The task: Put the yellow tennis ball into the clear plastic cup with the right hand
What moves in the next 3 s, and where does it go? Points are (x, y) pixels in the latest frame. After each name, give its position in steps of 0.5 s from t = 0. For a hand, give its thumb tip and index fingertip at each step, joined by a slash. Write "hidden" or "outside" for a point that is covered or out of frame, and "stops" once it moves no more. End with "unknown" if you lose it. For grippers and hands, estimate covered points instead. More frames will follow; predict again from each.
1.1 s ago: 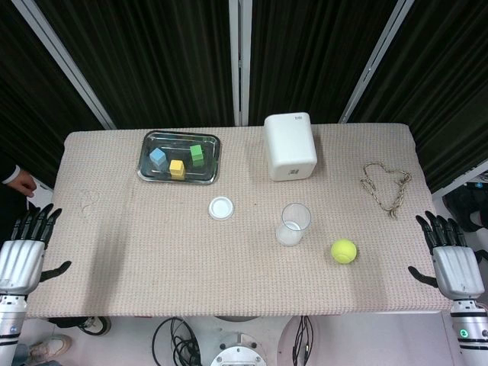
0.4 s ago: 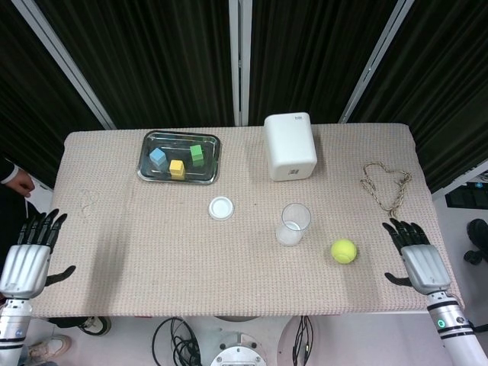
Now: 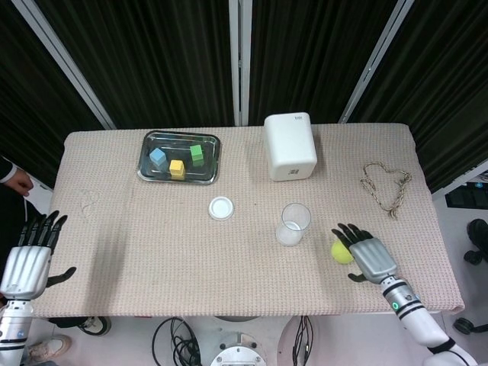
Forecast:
yellow tennis ball: (344, 251) (344, 251) (346, 246) (320, 203) (306, 207) (301, 225) (296, 232)
left robot hand: (75, 268)/(66, 217) (72, 268)/(62, 217) (71, 268)/(60, 216) (69, 268)/(58, 216) stops
right robot hand: (349, 275)/(332, 230) (342, 270)/(328, 234) (344, 259)/(335, 233) (318, 217)/(309, 189) (304, 221)/(294, 194) (304, 225)/(289, 186) (351, 236)/(342, 186)

